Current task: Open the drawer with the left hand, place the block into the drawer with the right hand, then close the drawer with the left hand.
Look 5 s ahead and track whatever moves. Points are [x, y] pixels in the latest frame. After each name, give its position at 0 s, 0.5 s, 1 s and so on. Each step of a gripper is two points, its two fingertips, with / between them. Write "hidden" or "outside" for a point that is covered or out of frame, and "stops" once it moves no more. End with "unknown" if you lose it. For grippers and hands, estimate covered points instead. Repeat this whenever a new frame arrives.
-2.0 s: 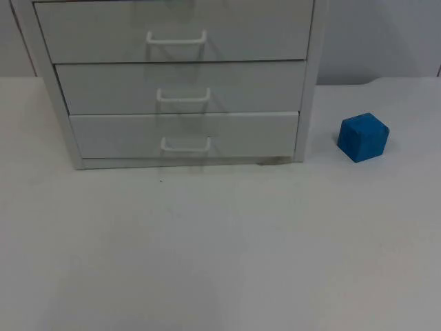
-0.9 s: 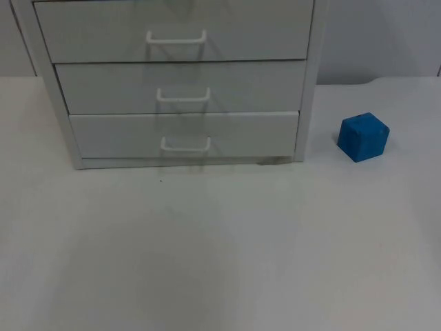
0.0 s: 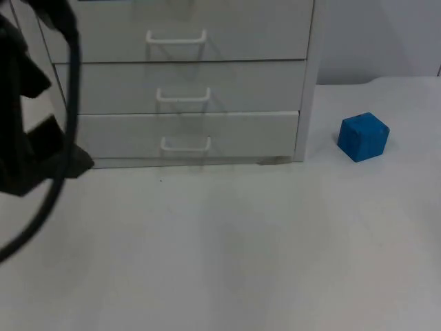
white drawer with handle: [185, 136] [185, 136] [185, 136] [185, 136] [185, 136] [185, 136] [184, 143] [183, 181] [183, 189] stops
robot's left gripper: [40, 97]/[71, 156] [122, 154]/[131, 204] [163, 165]/[166, 210] [177, 150]/[173, 191] [182, 148]/[179, 187] [191, 149]/[190, 181] [190, 158]/[190, 161] [188, 255]/[187, 259] [193, 263]/[192, 271] [201, 208]/[214, 271] [143, 154]/[189, 200]

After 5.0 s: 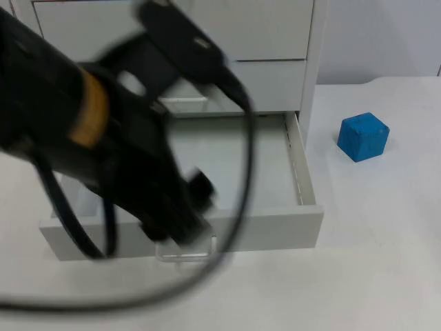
blue cube block: [363, 137] [363, 137] [363, 137] [363, 137] [363, 137] [363, 137] [363, 137] [363, 137] [388, 105] [440, 128] [419, 144]
robot's left gripper: [143, 154]/[189, 200] outside outside outside outside outside outside outside outside stops
robot's right gripper: outside outside outside outside outside [430, 123]/outside [359, 122]/[407, 108] [348, 143]/[383, 134] [371, 110]/[397, 104] outside [429, 149]/outside

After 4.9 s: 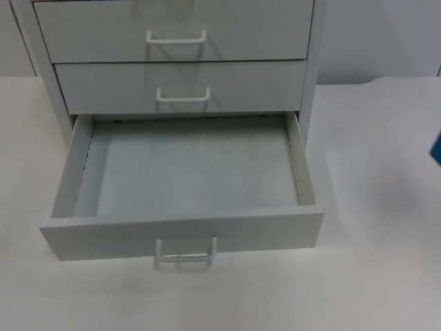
blue cube block: [440, 149] [338, 126] [274, 153] [211, 179] stops
robot's right gripper: outside [321, 123]/[358, 112] [214, 136]/[247, 126] [197, 183]/[226, 171] [183, 156]/[231, 144] [223, 148]/[277, 131] [254, 188]/[307, 166] [342, 143]/[394, 134] outside outside outside

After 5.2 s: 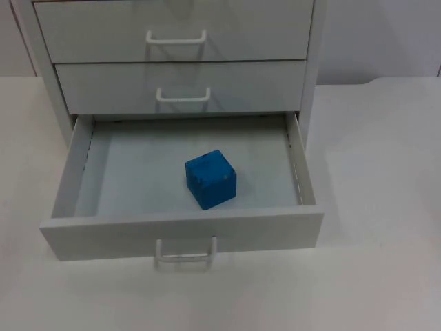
white drawer with handle: [183, 186] [183, 186] [183, 186] [183, 186] [183, 186] [183, 186] [183, 186] [183, 186] [183, 186] [183, 186] [183, 175]
robot's left gripper: outside outside outside [51, 134]/[51, 134] [135, 181]/[135, 181] [188, 225]/[188, 225] [204, 241]/[205, 241] [186, 262]/[186, 262] [176, 258]/[176, 258] [165, 239]/[165, 239] [194, 233]/[194, 233]

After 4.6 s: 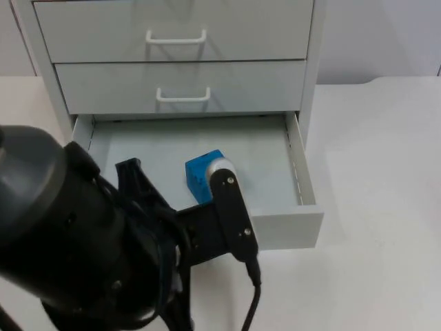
white drawer with handle: [183, 186] [183, 172] [183, 158] [184, 147] [184, 140] [185, 136] stops
robot's left gripper: [168, 238]/[168, 238] [189, 237]/[189, 237] [176, 181]/[176, 181] [160, 138]/[160, 138] [152, 144]/[153, 144] [159, 195]/[159, 195] [103, 133]/[104, 133] outside outside outside outside

